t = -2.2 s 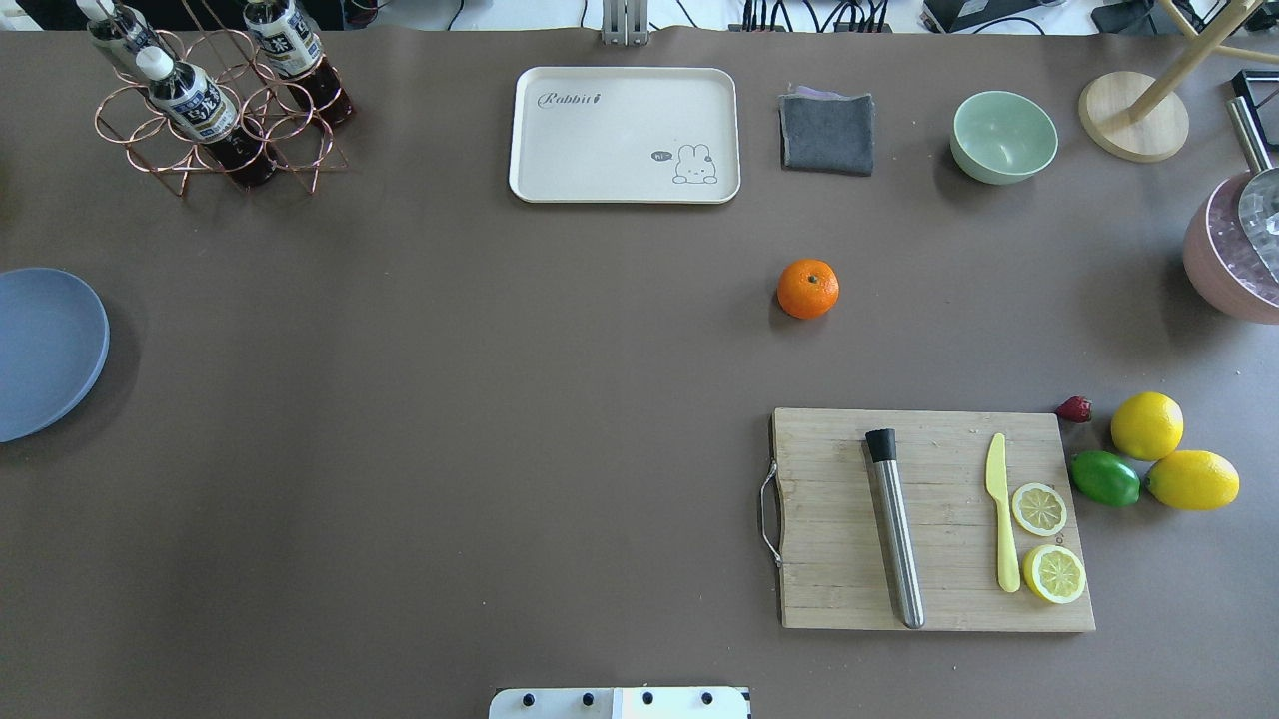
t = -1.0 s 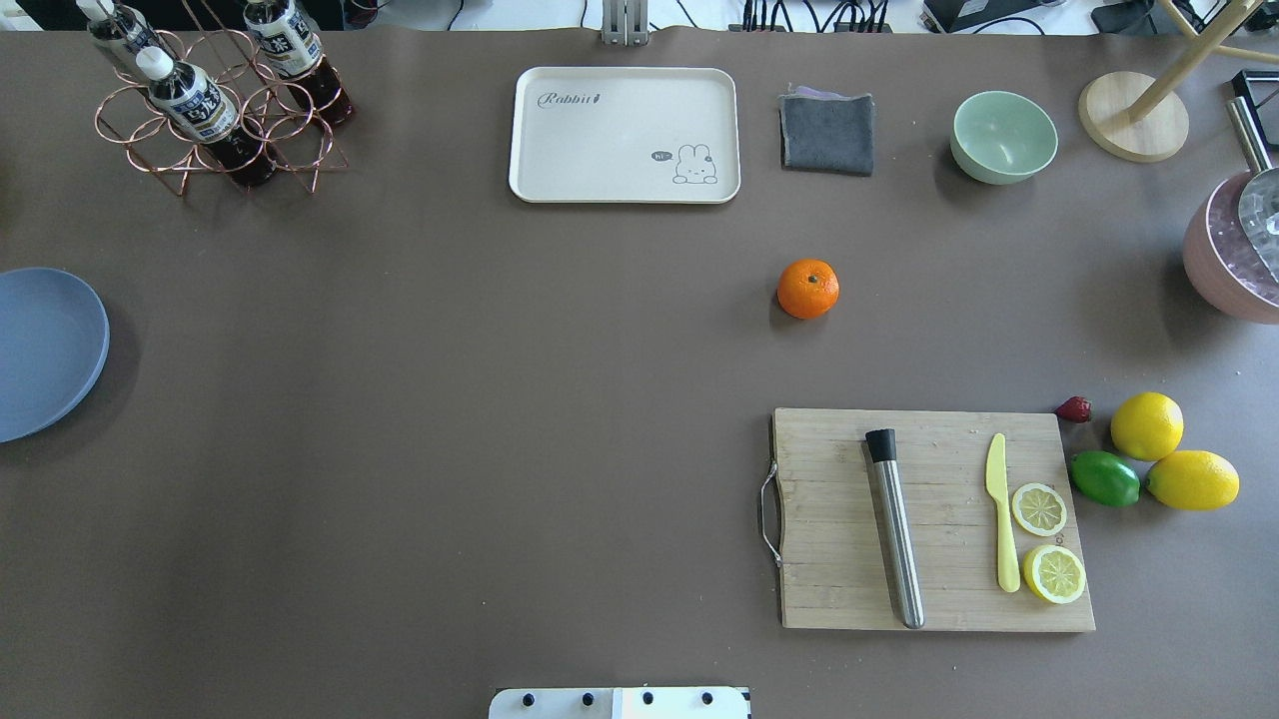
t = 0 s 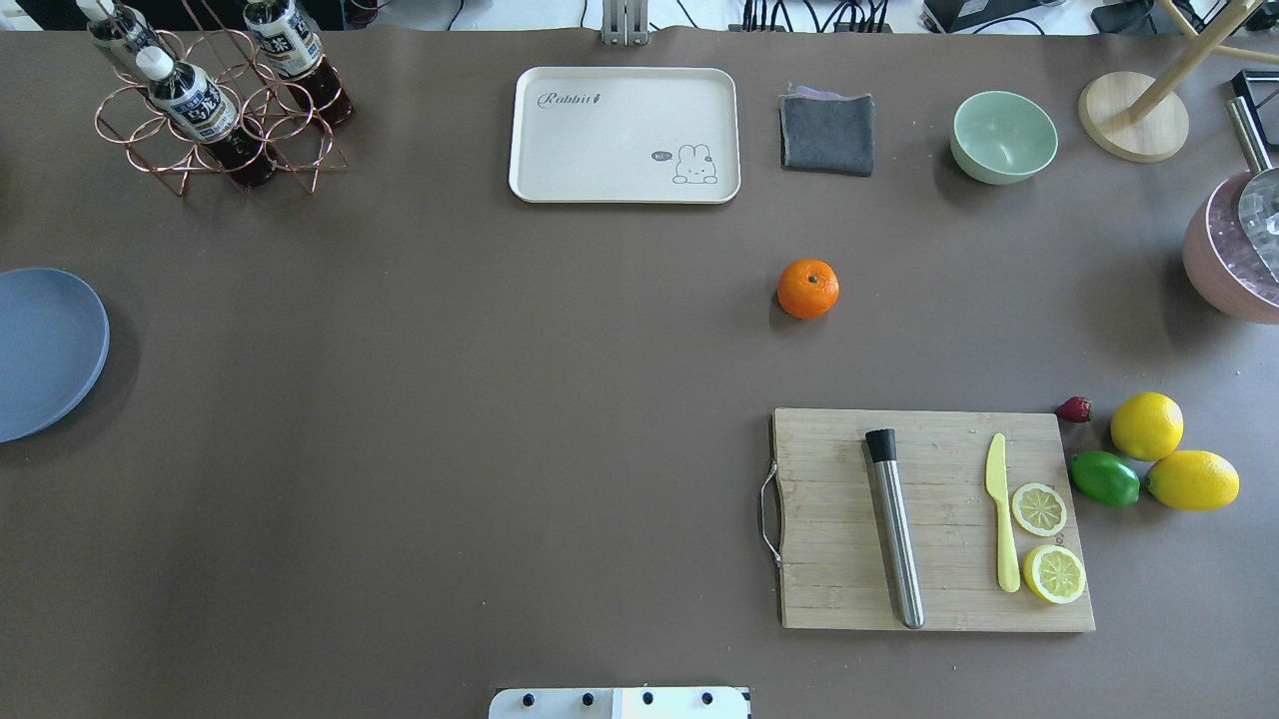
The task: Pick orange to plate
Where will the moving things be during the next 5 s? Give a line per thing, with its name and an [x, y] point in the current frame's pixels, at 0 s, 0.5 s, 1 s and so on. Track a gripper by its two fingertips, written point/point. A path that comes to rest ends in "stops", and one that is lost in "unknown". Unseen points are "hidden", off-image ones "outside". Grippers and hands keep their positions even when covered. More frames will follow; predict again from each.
blue plate: [8, 355] [8, 355] [8, 355] [8, 355] [8, 355] [8, 355] [8, 355] [8, 355] [9, 355] [48, 339] [123, 306]
robot's left gripper: outside outside outside outside outside outside outside outside outside outside [26, 305]/[29, 305]
robot's right gripper: outside outside outside outside outside outside outside outside outside outside [1249, 290]/outside

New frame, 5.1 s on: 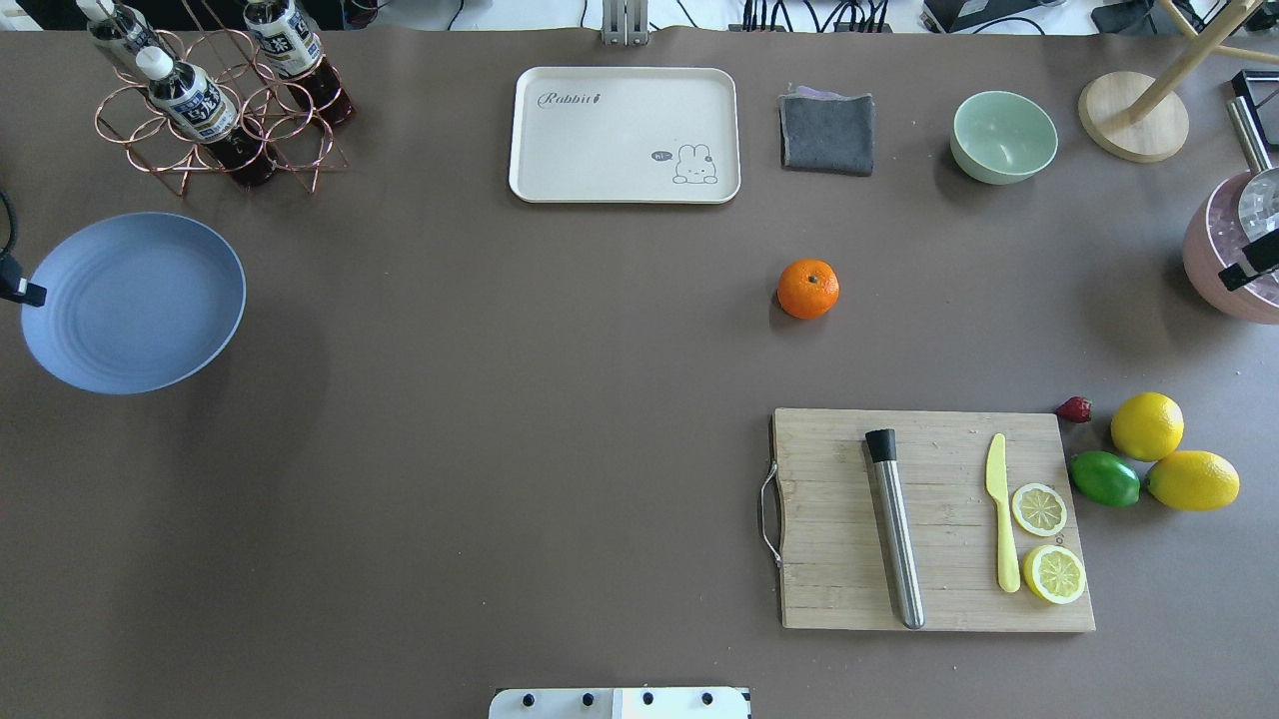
blue plate: [134, 302] [329, 312] [514, 363] [612, 414] [628, 435] stops
orange: [807, 288] [807, 288] [807, 288] [807, 288] [807, 288] [807, 288] [803, 286] [783, 289] [756, 296] [716, 347] [677, 398]
robot's left gripper: [46, 304]/[49, 303] [224, 327]/[227, 326] [434, 379]/[437, 378] [527, 441]/[530, 440] [534, 453]/[537, 452] [532, 454]/[535, 453] [520, 455]/[547, 446] [490, 434]/[560, 409] [409, 352]/[480, 326] [266, 293]/[338, 275] [239, 291]/[311, 274]
robot's right gripper: [1226, 282]/outside [1044, 252]/[1112, 240] [910, 271]/[980, 259] [829, 279]/[898, 270] [795, 280]/[863, 270] [783, 286]/[850, 275] [779, 284]/[832, 276] [776, 267]/[826, 260] [727, 292]/[783, 289] [629, 415]/[689, 412] [611, 442]/[669, 439]

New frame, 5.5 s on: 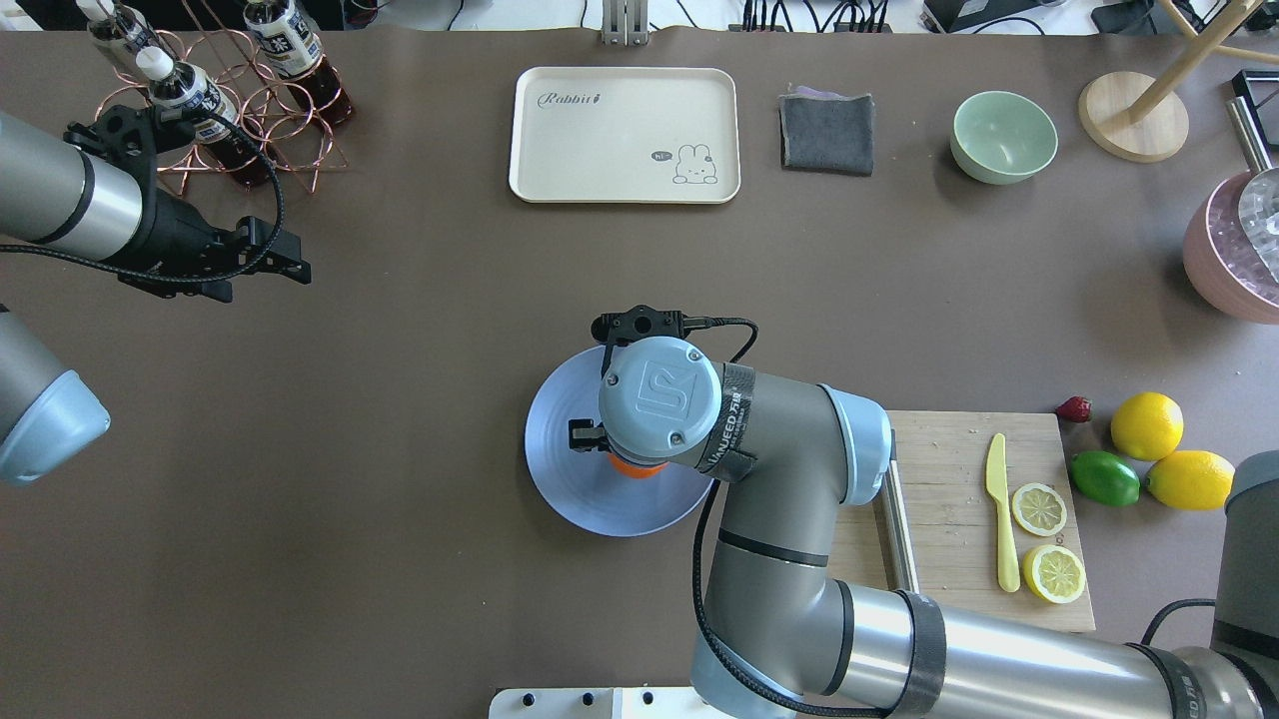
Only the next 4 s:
robot's left gripper: [235, 294]/[307, 277] [234, 294]/[307, 277] [200, 294]/[274, 277] outside/[68, 256] outside outside stops
robot's right gripper: [611, 441]/[669, 437] [601, 437]/[678, 433] [689, 341]/[771, 342] [1000, 251]/[1076, 233] outside outside outside stops

